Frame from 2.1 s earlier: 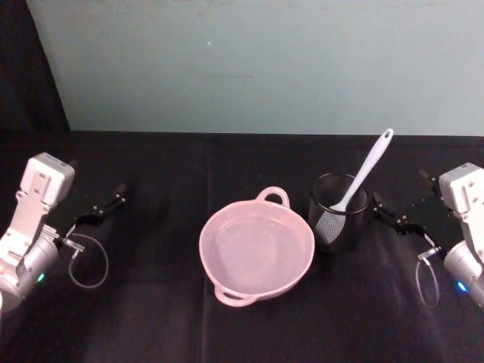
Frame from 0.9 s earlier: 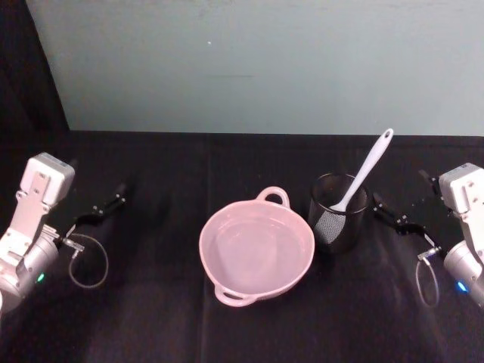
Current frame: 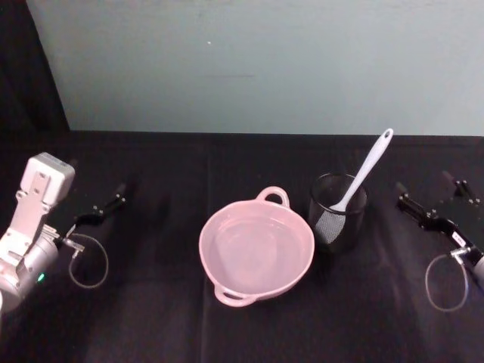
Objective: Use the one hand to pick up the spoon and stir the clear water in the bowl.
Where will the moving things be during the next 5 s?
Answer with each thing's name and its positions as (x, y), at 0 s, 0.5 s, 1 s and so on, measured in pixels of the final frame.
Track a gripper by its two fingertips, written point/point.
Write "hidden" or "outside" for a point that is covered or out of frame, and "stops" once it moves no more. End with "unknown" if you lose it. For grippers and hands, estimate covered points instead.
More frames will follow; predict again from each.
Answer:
white silicone spatula spoon: (353, 188) (353, 188) (353, 188) (353, 188) (353, 184) (353, 174) (353, 161) (351, 138) (351, 138) (346, 138) (319, 141)
robot's right gripper: (398, 192)/(442, 180) (373, 175)/(406, 175) (360, 154)/(379, 163) (360, 146)/(376, 153) (366, 148)/(374, 152) (369, 150)/(372, 150) (362, 125)/(366, 123) (353, 102)/(358, 98) (353, 102)/(358, 98) (353, 102)/(358, 99) (325, 104)/(330, 100)

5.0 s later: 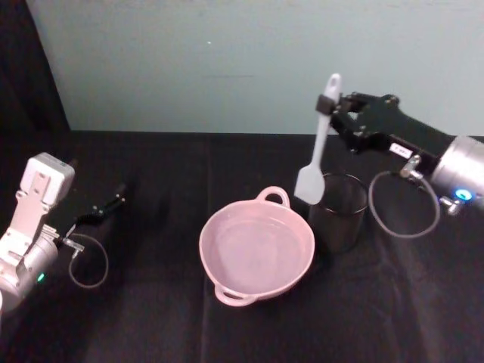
white silicone spatula spoon: (319, 141) (293, 175) (267, 209) (244, 216) (258, 196) (272, 197) (256, 208) (239, 202) (267, 192) (266, 207) (237, 214)
robot's right gripper: (325, 104)/(330, 100) (277, 150)/(281, 146) (258, 189)/(262, 184) (241, 190)/(245, 185) (253, 161)/(257, 157) (275, 167)/(279, 163) (242, 191)/(245, 186) (227, 176)/(231, 172) (265, 160)/(270, 156) (264, 179)/(268, 174) (230, 188)/(234, 184)

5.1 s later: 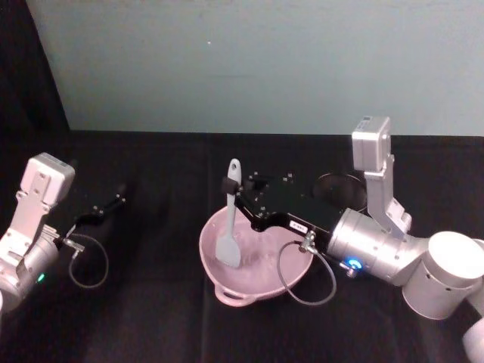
white silicone spatula spoon: (230, 215) (233, 214) (237, 213) (240, 213) (241, 194) (278, 183) (265, 205) (238, 210) (254, 192) (267, 198) (235, 216)
robot's right gripper: (226, 185)/(230, 181) (255, 162)/(259, 158) (272, 171)/(276, 166) (233, 187)/(238, 182) (236, 165)/(240, 161) (275, 152)/(280, 149) (258, 180)/(262, 176) (226, 184)/(230, 179) (255, 160)/(259, 156) (269, 166)/(274, 162) (224, 193)/(228, 188)

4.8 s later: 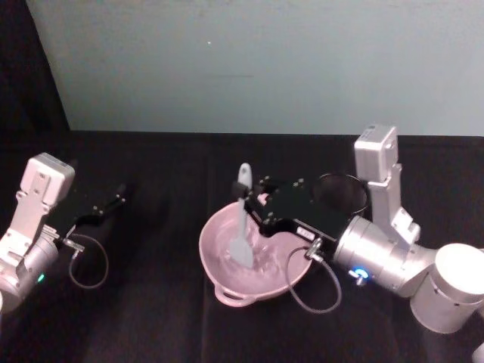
white silicone spatula spoon: (242, 218) (224, 213) (261, 188) (265, 200) (240, 208) (240, 197) (281, 187) (239, 217) (232, 201) (266, 150) (326, 119)
robot's right gripper: (240, 187)/(245, 183) (216, 184)/(220, 180) (256, 158)/(261, 154) (272, 164)/(277, 161) (226, 186)/(231, 181) (236, 166)/(241, 162) (279, 154)/(284, 151) (232, 189)/(237, 184) (222, 174)/(227, 169) (267, 111)/(272, 107) (330, 83)/(336, 80)

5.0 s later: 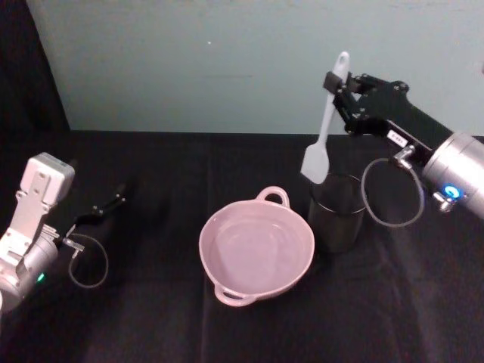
white silicone spatula spoon: (326, 119) (354, 132) (346, 169) (346, 177) (347, 183) (348, 183) (349, 183) (352, 187) stops
robot's right gripper: (330, 83)/(336, 80) (357, 97)/(362, 94) (349, 133)/(354, 131) (353, 144)/(357, 143) (358, 146)/(362, 145) (360, 145)/(364, 144) (361, 146)/(364, 145) (366, 151)/(369, 151) (370, 153)/(374, 153) (370, 154)/(374, 154) (366, 154)/(375, 153)

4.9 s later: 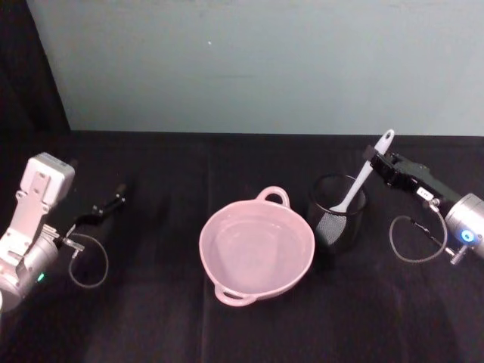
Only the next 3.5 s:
robot's right gripper: (367, 154)/(374, 154) (362, 154)/(382, 153) (374, 170)/(405, 165) (400, 192)/(442, 174) (386, 199)/(427, 177) (380, 197)/(421, 174) stops

